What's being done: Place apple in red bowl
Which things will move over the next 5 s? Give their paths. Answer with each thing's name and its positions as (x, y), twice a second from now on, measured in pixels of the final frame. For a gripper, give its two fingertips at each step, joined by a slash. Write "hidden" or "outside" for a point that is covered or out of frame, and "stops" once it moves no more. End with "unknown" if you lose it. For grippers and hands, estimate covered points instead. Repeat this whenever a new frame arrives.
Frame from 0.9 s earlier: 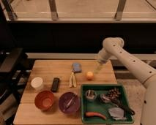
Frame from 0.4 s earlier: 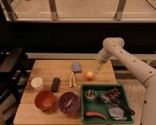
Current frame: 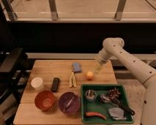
orange-red apple: (90, 76) (90, 76) (90, 76) (90, 76) (90, 76) (89, 75) (88, 74) (79, 74) (77, 74) (71, 76) (57, 83)
robot's right gripper: (96, 73)/(96, 60) (96, 73)/(96, 60) (96, 73)/(96, 60) (95, 75)/(94, 62) (91, 79)/(90, 68) (89, 80)/(88, 72) (87, 76)/(87, 74) (79, 74)/(79, 73) (77, 75)/(76, 74) (74, 75)/(74, 75) (59, 83)/(58, 83)

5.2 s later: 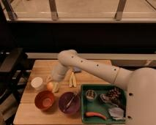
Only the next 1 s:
orange-red apple: (51, 86) (38, 97) (40, 95)
robot's right gripper: (52, 87)/(52, 86) (41, 102)/(33, 94) (45, 102)/(34, 90)

